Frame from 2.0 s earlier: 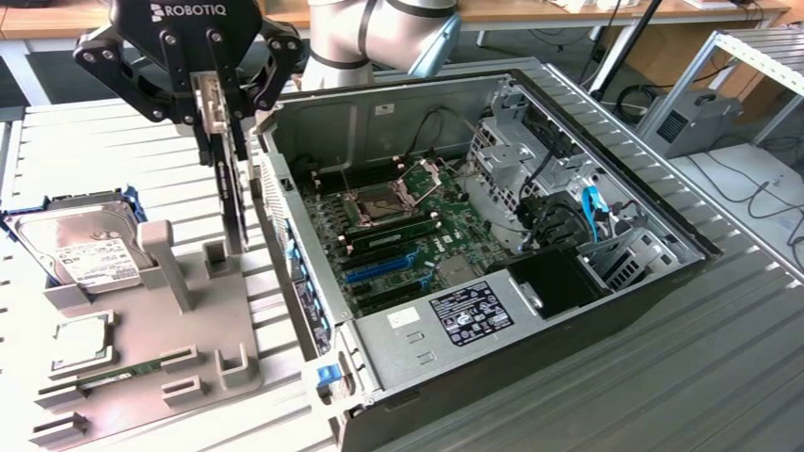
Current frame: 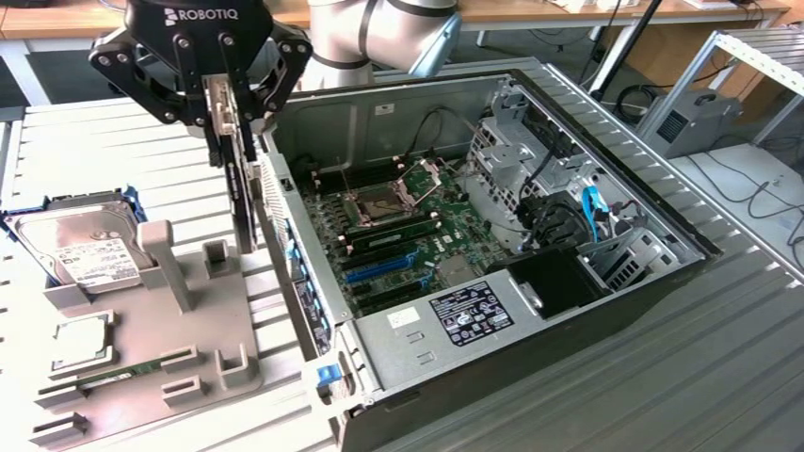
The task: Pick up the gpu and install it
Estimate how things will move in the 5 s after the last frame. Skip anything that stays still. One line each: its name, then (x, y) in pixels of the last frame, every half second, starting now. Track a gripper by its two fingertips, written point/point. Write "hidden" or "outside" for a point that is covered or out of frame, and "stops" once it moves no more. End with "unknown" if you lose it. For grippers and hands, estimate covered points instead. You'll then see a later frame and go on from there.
graphics card: (236, 167) (242, 167) (249, 168) (255, 168) (261, 168) (266, 168) (274, 166) (280, 165) (285, 164) (290, 164) (295, 164)
gripper: (248, 157)/(223, 161) (253, 157)/(228, 161) (259, 157)/(234, 160) (266, 156)/(242, 160) (273, 155)/(248, 159) (278, 155)/(254, 158) (283, 154)/(259, 158) (289, 154)/(265, 157) (294, 153)/(270, 157) (299, 153)/(276, 156) (304, 152)/(280, 156)

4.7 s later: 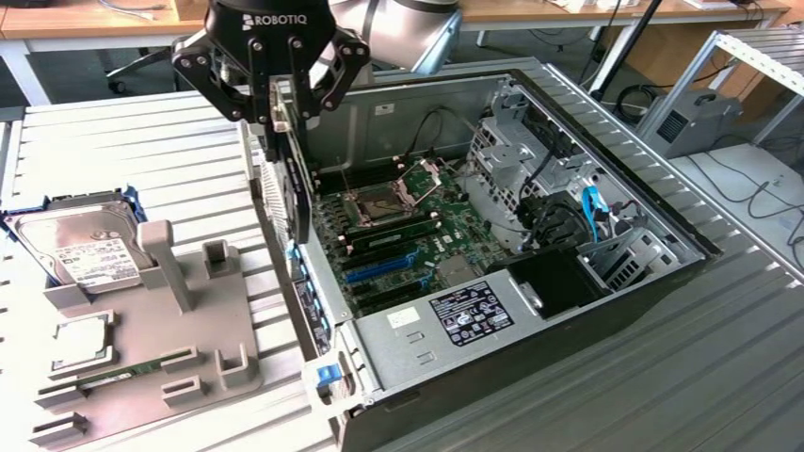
graphics card: (291, 164) (297, 164) (302, 163) (306, 163) (312, 163) (318, 163) (324, 163) (328, 164) (334, 165) (339, 167) (345, 168)
gripper: (301, 153)/(278, 156) (305, 152)/(282, 156) (308, 152)/(285, 155) (313, 151)/(290, 155) (317, 151)/(295, 154) (324, 151)/(302, 154) (328, 151)/(306, 154) (332, 151)/(311, 154) (338, 151)/(316, 154) (344, 150)/(323, 153) (352, 151)/(331, 154)

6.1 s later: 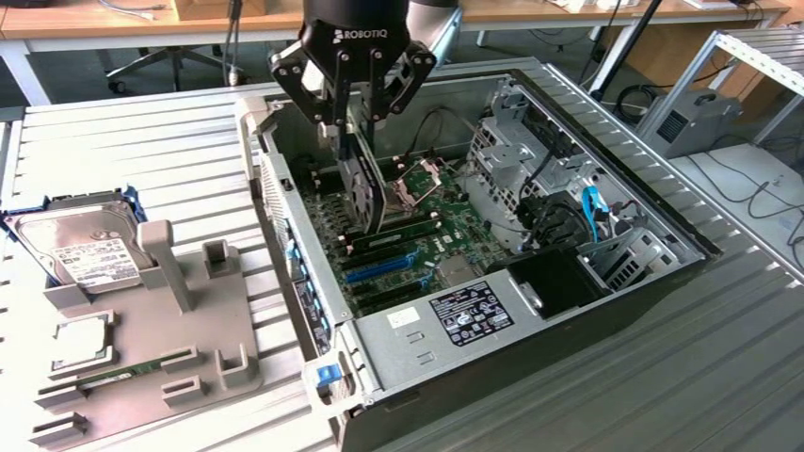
graphics card: (359, 169) (366, 170) (371, 172) (376, 173) (381, 175) (385, 176) (391, 177) (395, 178) (398, 179) stops
gripper: (364, 151)/(344, 154) (371, 153)/(351, 156) (375, 154)/(355, 157) (380, 155)/(360, 158) (383, 156)/(364, 159) (387, 157)/(368, 160) (392, 158)/(373, 161) (396, 159)/(378, 162) (400, 161)/(382, 164) stops

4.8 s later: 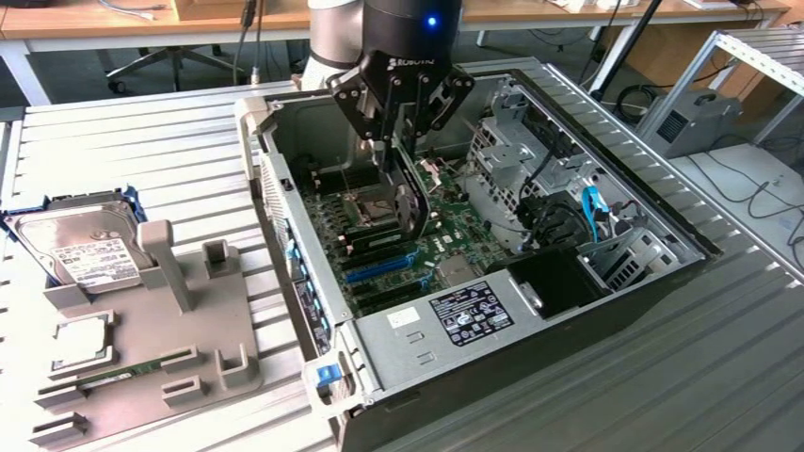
graphics card: (403, 181) (406, 182) (408, 182) (409, 183) (412, 184) (416, 184) (419, 184) (423, 184) (428, 183) (435, 182) (437, 182)
gripper: (404, 163)/(386, 166) (406, 164)/(389, 167) (408, 165)/(391, 168) (410, 166)/(392, 169) (411, 167)/(394, 170) (415, 168)/(398, 171) (419, 168)/(403, 171) (425, 167)/(408, 170) (429, 167)/(413, 170) (434, 167)/(418, 169) (438, 166)/(422, 169)

